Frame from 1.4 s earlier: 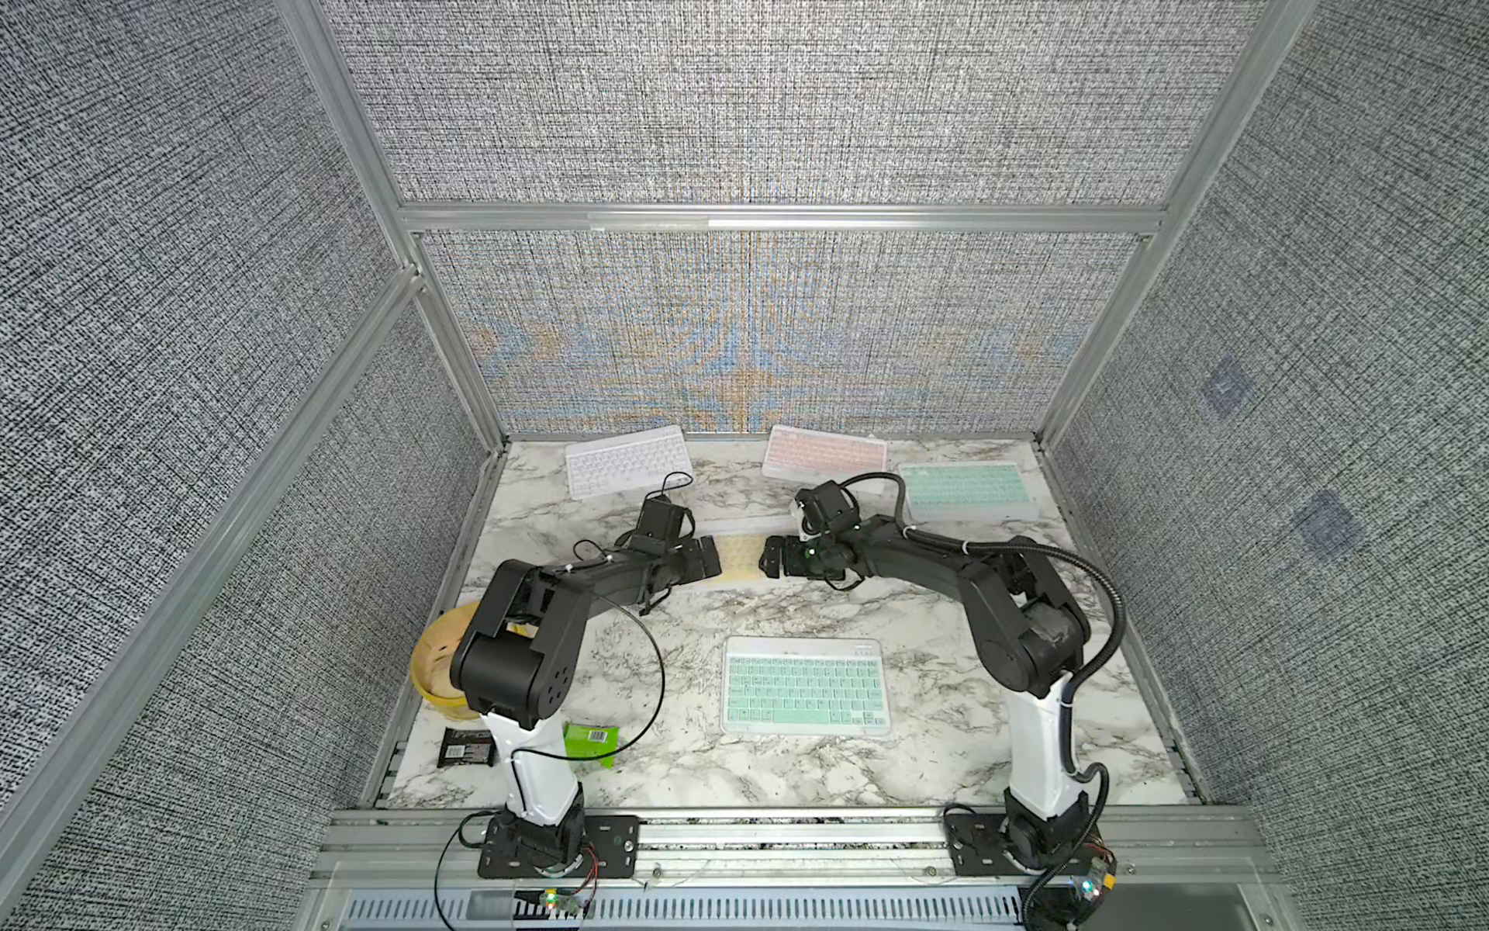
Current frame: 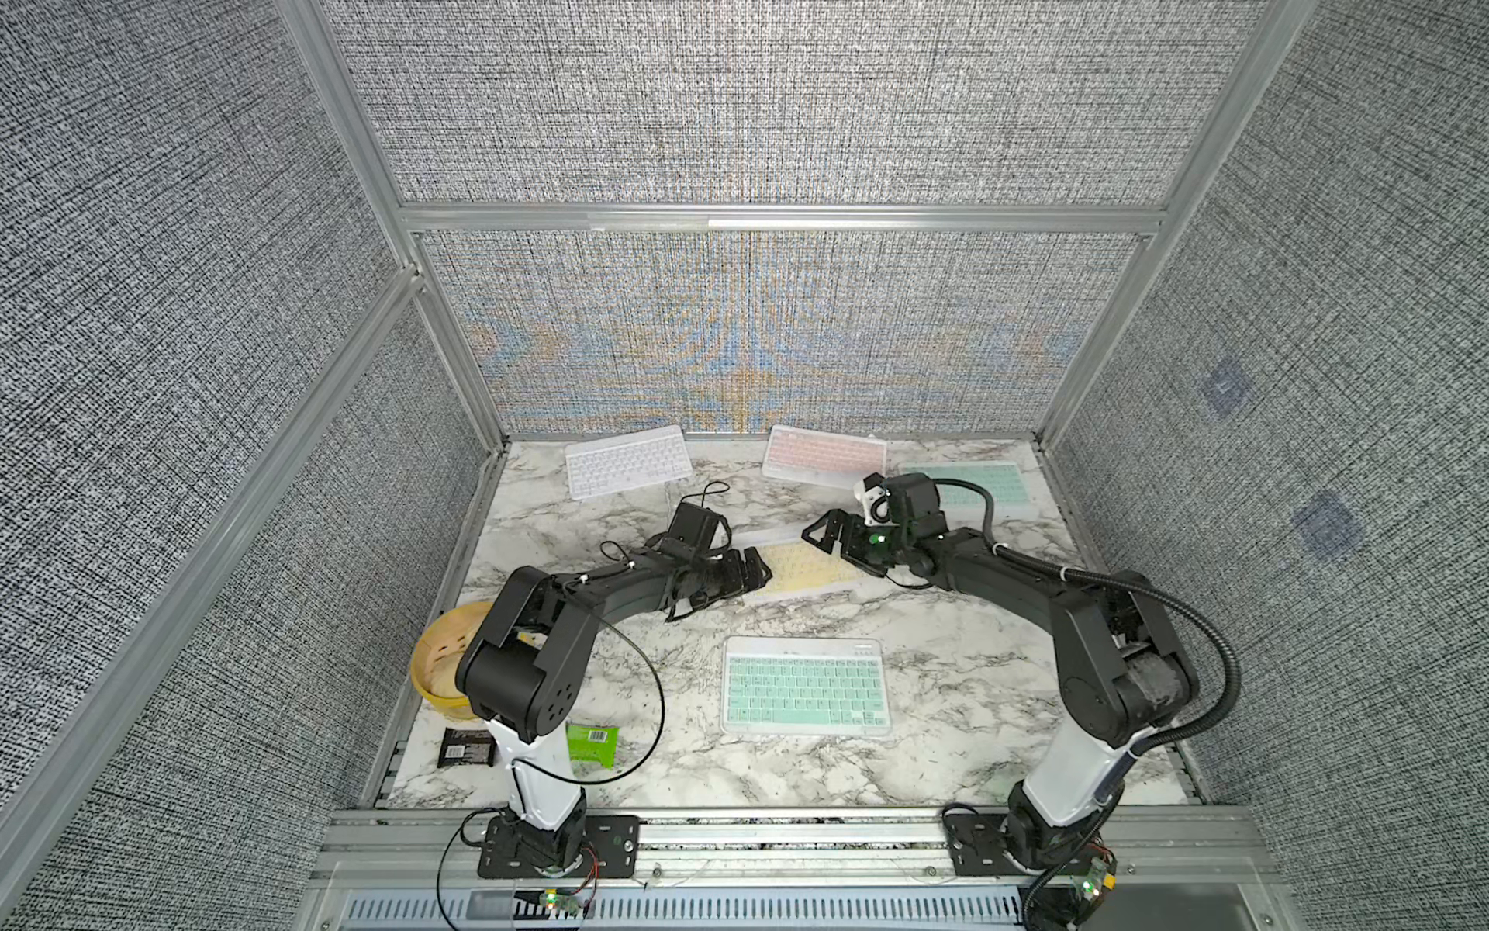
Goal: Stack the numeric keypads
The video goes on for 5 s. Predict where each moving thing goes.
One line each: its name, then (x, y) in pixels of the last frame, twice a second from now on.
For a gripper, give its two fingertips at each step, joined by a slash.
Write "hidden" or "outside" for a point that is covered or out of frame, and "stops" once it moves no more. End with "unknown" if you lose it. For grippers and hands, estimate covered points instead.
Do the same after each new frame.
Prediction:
robot's left gripper: (726, 590)/(769, 574) (740, 590)/(781, 575) (737, 587)/(778, 572) (714, 607)/(761, 591) (717, 595)/(764, 580) (721, 589)/(767, 575) (725, 594)/(770, 579) (724, 591)/(766, 573) (725, 581)/(766, 563) (753, 576)/(788, 556) (691, 573)/(737, 554)
robot's right gripper: (805, 533)/(840, 552) (835, 544)/(877, 561) (827, 561)/(869, 571) (832, 589)/(874, 602) (826, 581)/(868, 593) (812, 575)/(855, 585) (814, 573)/(857, 583) (814, 572)/(856, 582) (812, 567)/(855, 577) (795, 576)/(831, 588) (802, 579)/(842, 594)

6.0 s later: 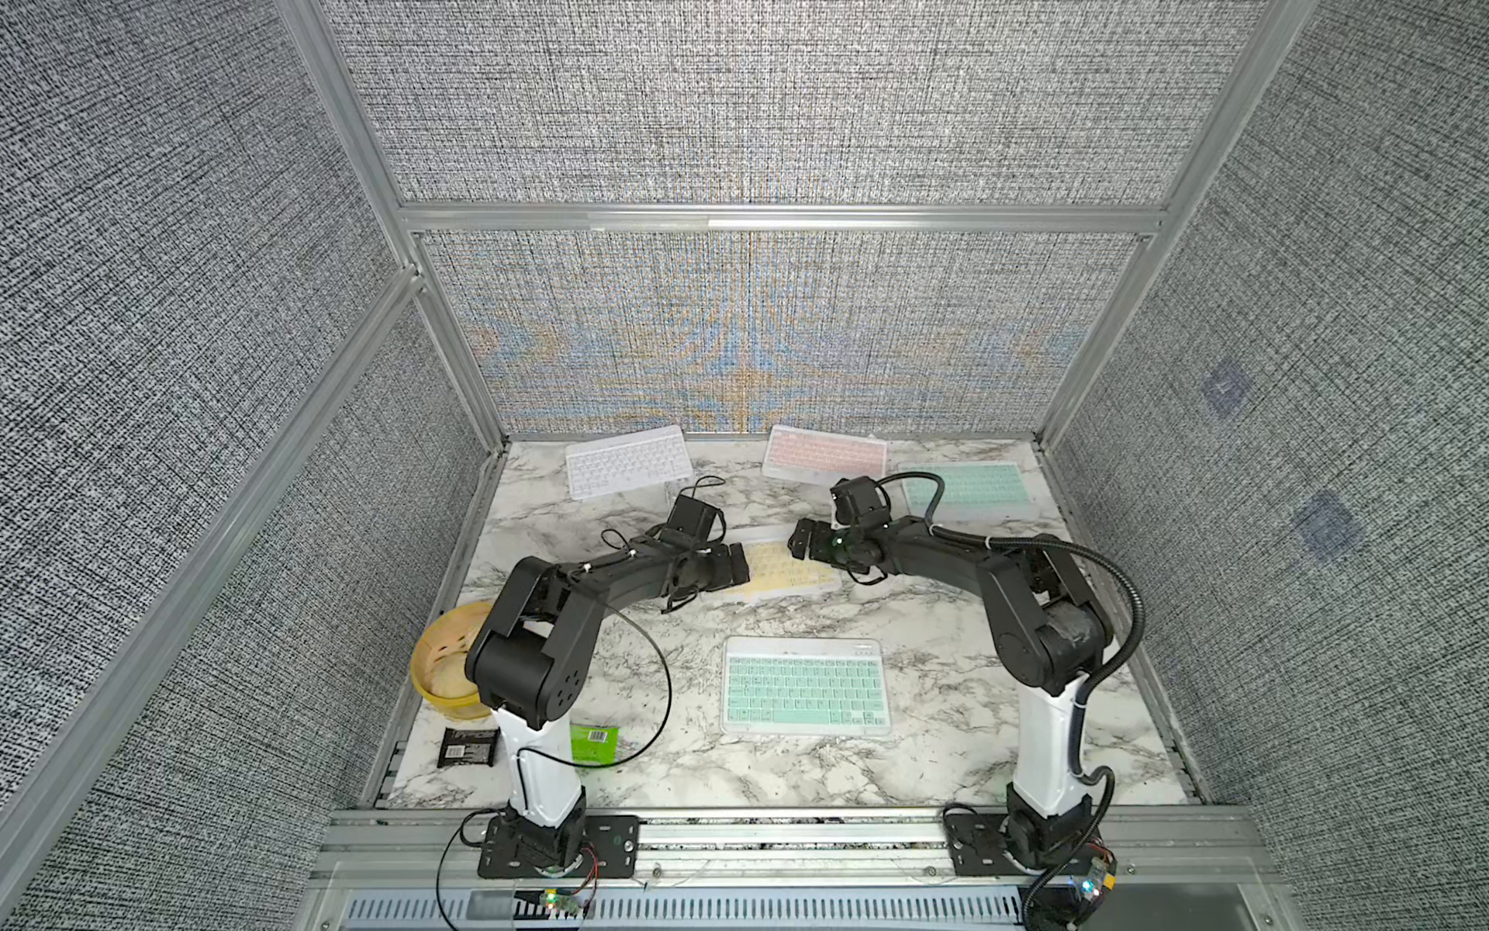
yellow keyboard: (777, 563) (789, 566) (783, 569) (779, 570) (778, 566) (762, 577) (749, 582) (743, 582) (739, 574) (738, 563) (743, 560)
robot's left gripper: (702, 584)/(748, 570) (709, 592)/(756, 576) (701, 580)/(746, 562) (707, 561)/(751, 544) (710, 550)/(752, 532) (732, 553)/(766, 527) (740, 542)/(772, 518) (675, 589)/(720, 567) (694, 548)/(736, 530) (689, 541)/(734, 524) (660, 591)/(706, 567)
robot's right gripper: (790, 544)/(834, 556) (809, 533)/(849, 545) (807, 536)/(846, 547) (801, 534)/(840, 543) (793, 536)/(835, 544) (798, 536)/(841, 547) (792, 545)/(831, 560) (769, 576)/(813, 582) (741, 605)/(789, 605) (752, 578)/(801, 579) (764, 542)/(810, 542)

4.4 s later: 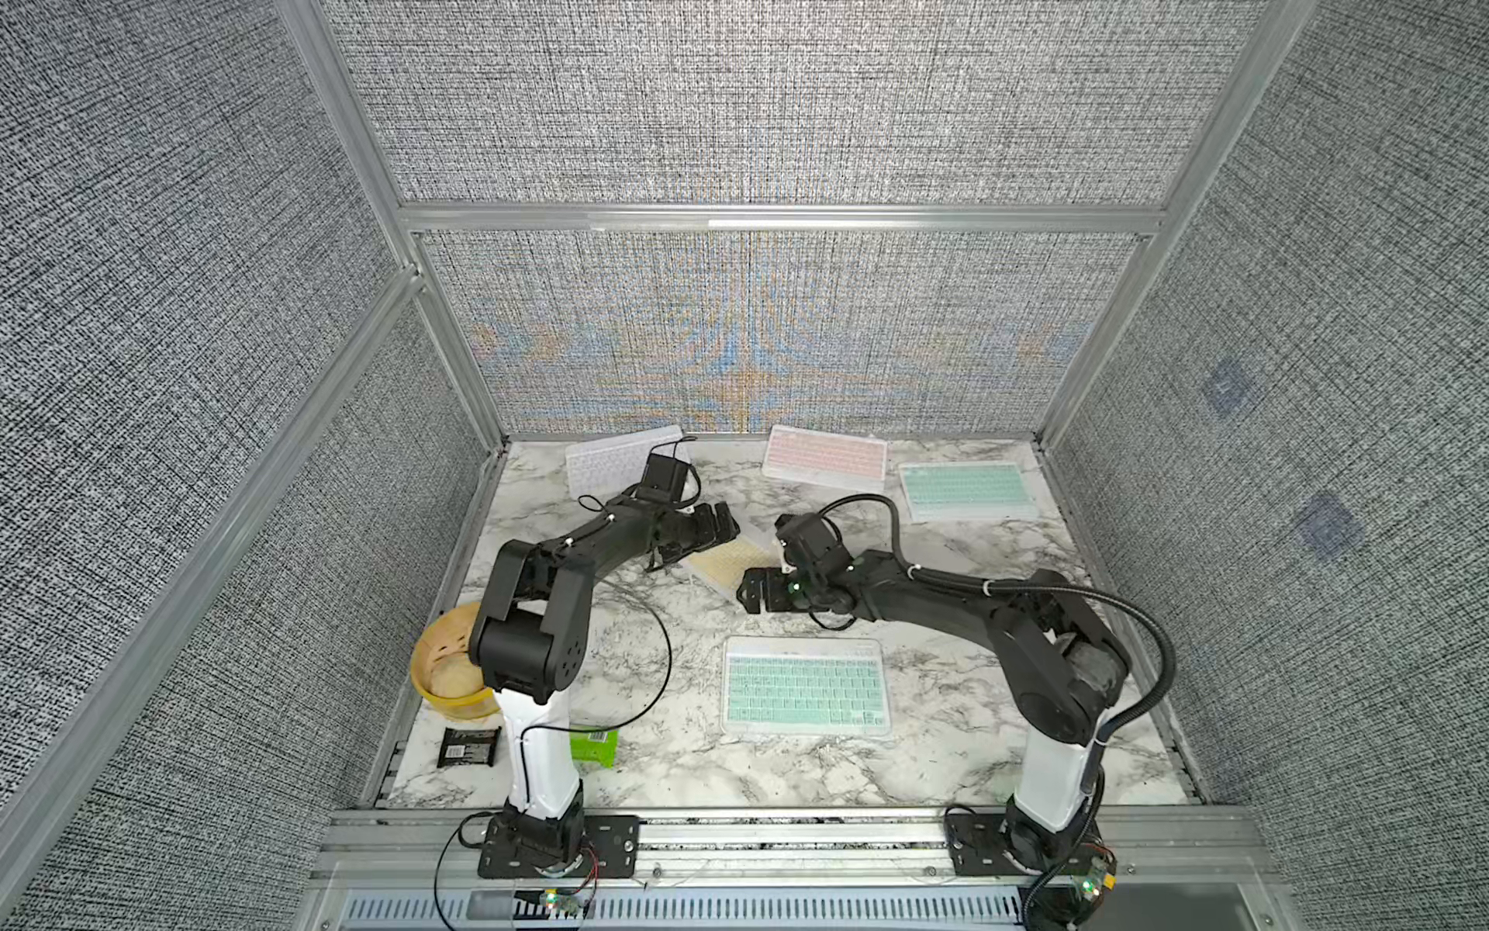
robot's left gripper: (695, 547)/(738, 530) (661, 582)/(708, 560) (680, 555)/(722, 530) (708, 525)/(746, 506) (661, 572)/(703, 546) (672, 589)/(706, 555) (679, 572)/(712, 539) (674, 564)/(711, 537) (670, 589)/(713, 565) (677, 587)/(718, 564) (674, 603)/(717, 580)
robot's right gripper: (740, 593)/(788, 593) (769, 544)/(816, 545) (755, 555)/(799, 554) (700, 599)/(743, 594) (742, 534)/(786, 529) (756, 499)/(796, 496) (750, 503)/(788, 506) (763, 545)/(802, 551) (777, 555)/(817, 566) stops

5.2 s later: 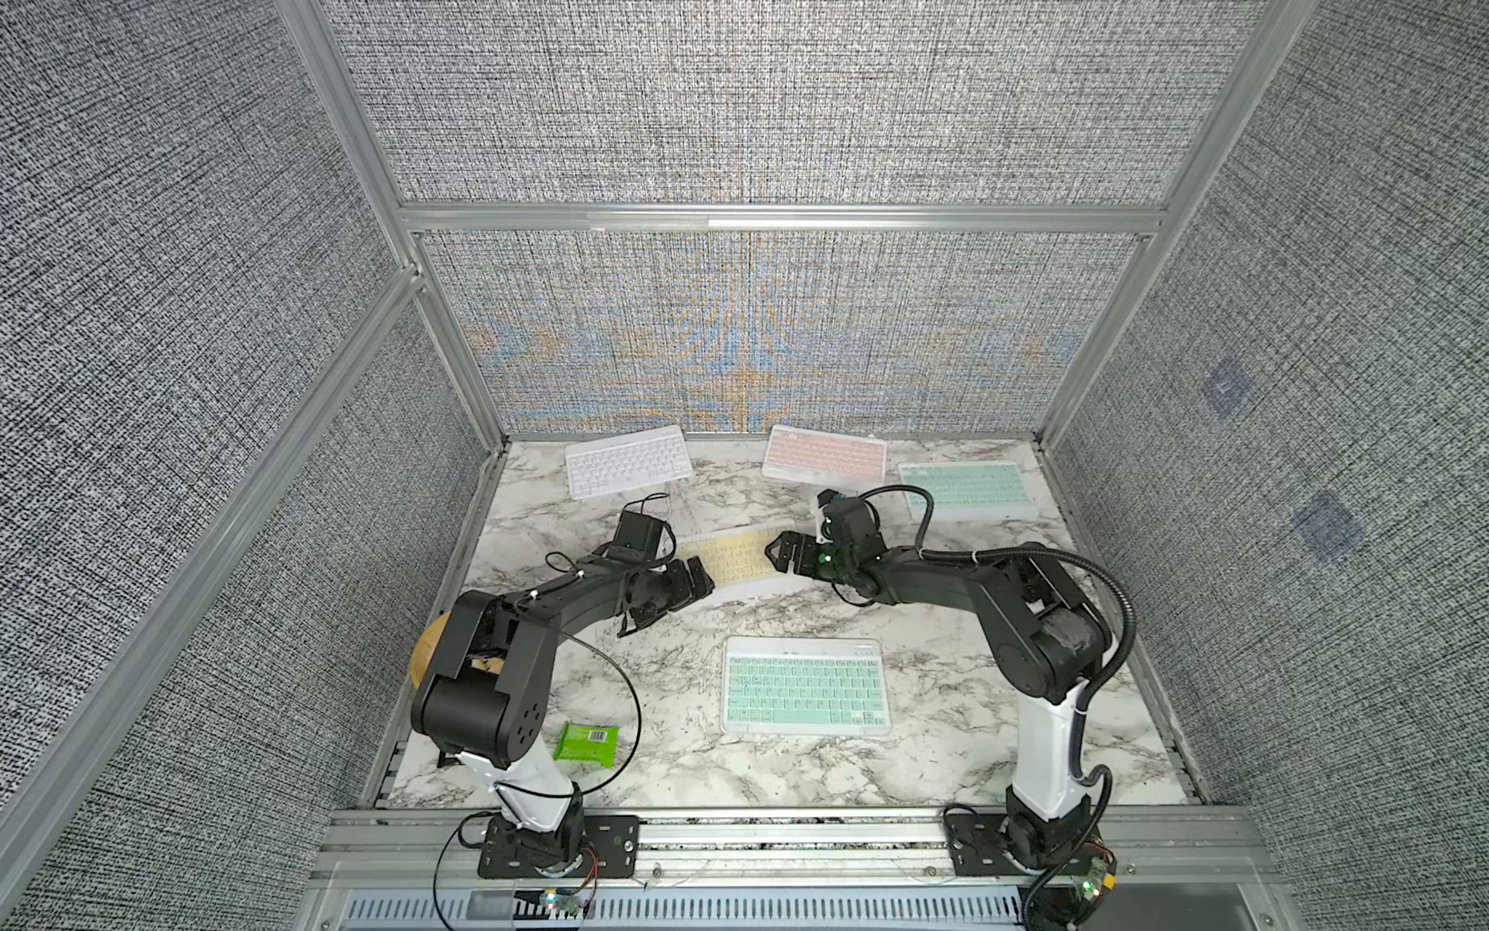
yellow keyboard: (742, 563) (742, 562) (742, 561) (742, 561) (740, 555) (760, 532) (788, 513) (803, 495) (803, 476) stops
robot's left gripper: (668, 610)/(713, 587) (675, 600)/(717, 576) (680, 609)/(719, 579) (685, 615)/(718, 578) (687, 609)/(718, 571) (711, 537)/(747, 512) (739, 509)/(771, 488) (780, 479)/(808, 467) (800, 505)/(819, 485) (802, 478)/(821, 460) (790, 484)/(803, 476)
robot's right gripper: (768, 556)/(809, 566) (768, 558)/(808, 568) (763, 555)/(804, 565) (762, 552)/(803, 563) (762, 550)/(803, 560) (781, 538)/(820, 554) (805, 520)/(833, 545) (823, 506)/(830, 538) stops

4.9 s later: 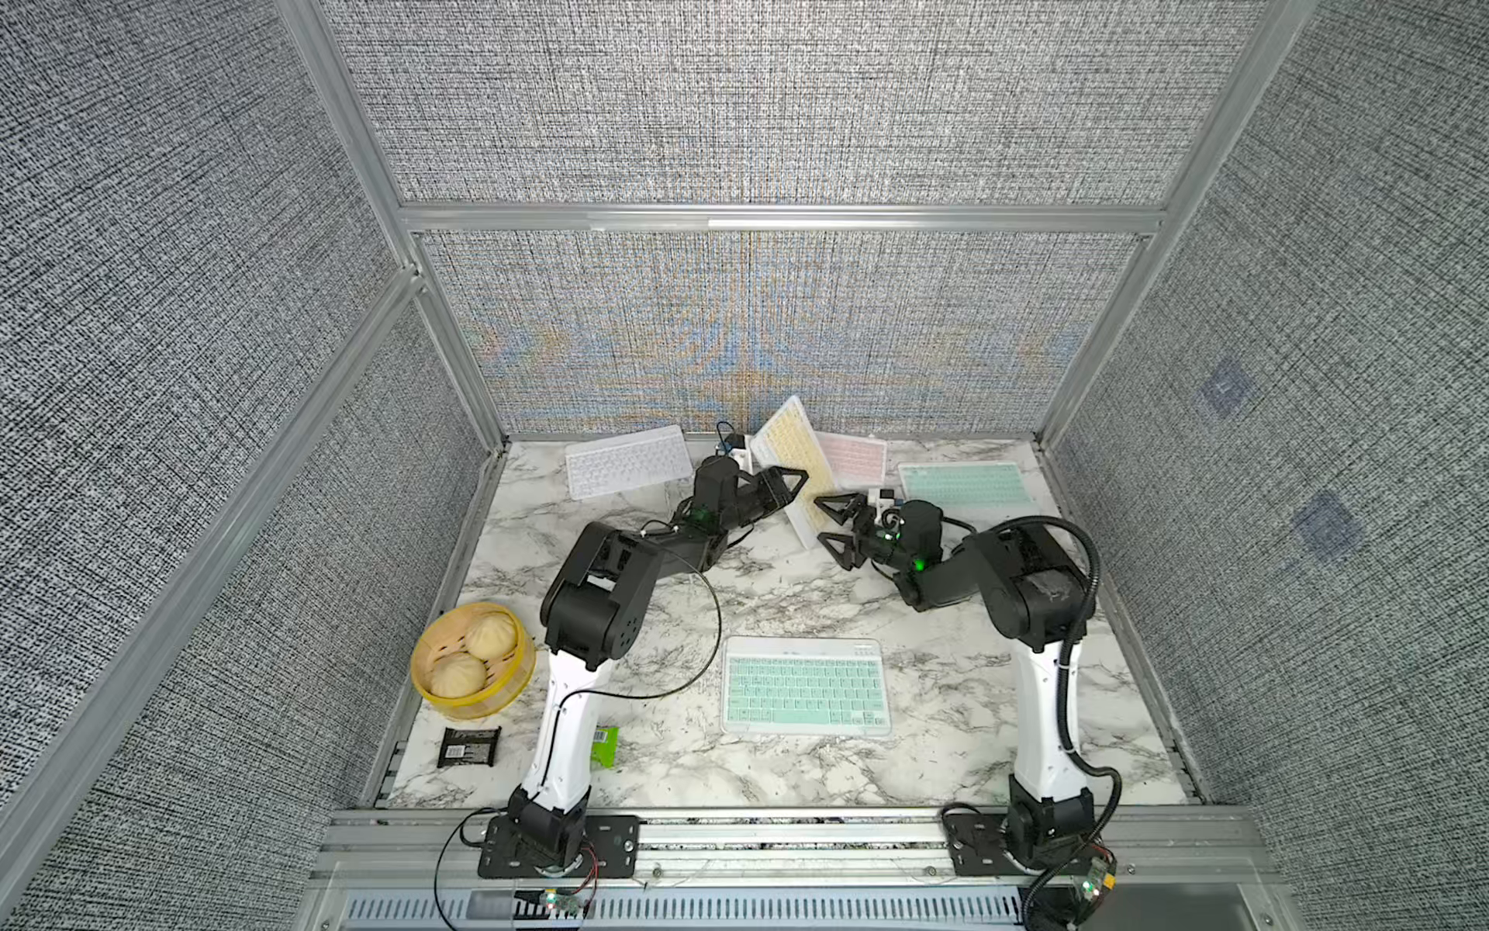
yellow keyboard: (796, 470) (798, 476) (798, 484) (798, 485) (798, 475) (800, 483) (803, 496) (795, 580) (809, 670) stops
robot's left gripper: (792, 484)/(807, 474) (785, 485)/(789, 483) (782, 485)/(785, 482) (781, 492)/(783, 488) (778, 487)/(781, 480) (762, 506)/(777, 479) (712, 512)/(740, 485) (662, 541)/(706, 521) (656, 561)/(702, 541) stops
robot's right gripper: (818, 507)/(822, 541) (823, 521)/(832, 555) (830, 529)/(836, 558) (837, 518)/(838, 534) (843, 509)/(843, 512) (844, 500)/(844, 502) (848, 515)/(848, 515) (858, 581)/(858, 581) (865, 670)/(865, 671) stops

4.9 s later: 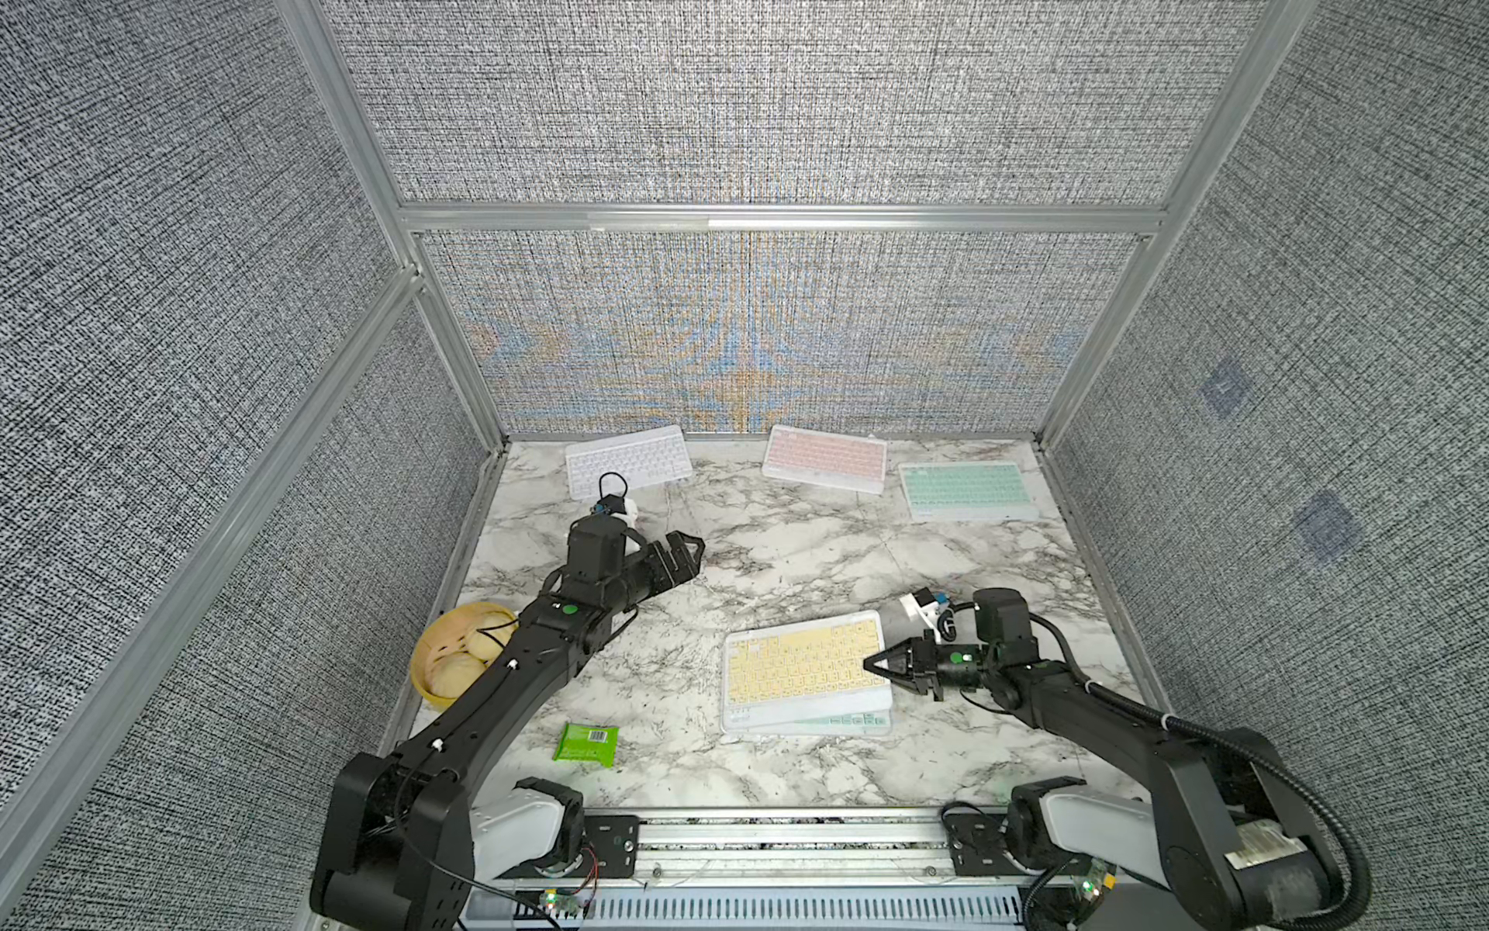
robot's left gripper: (656, 565)/(701, 543) (663, 563)/(707, 542) (666, 564)/(710, 542) (668, 566)/(711, 544) (668, 566)/(712, 544) (652, 540)/(701, 521) (702, 493)/(742, 474) (743, 467)/(775, 444) (755, 463)/(789, 442) (761, 463)/(797, 447) (752, 484)/(794, 472)
robot's right gripper: (864, 664)/(864, 664) (868, 669)/(871, 675) (867, 669)/(872, 676) (871, 667)/(887, 682) (873, 672)/(892, 687) (881, 600)/(916, 620) (860, 488)/(896, 512) (858, 456)/(892, 481) (858, 458)/(891, 484) (840, 457)/(877, 477) (823, 485)/(865, 496)

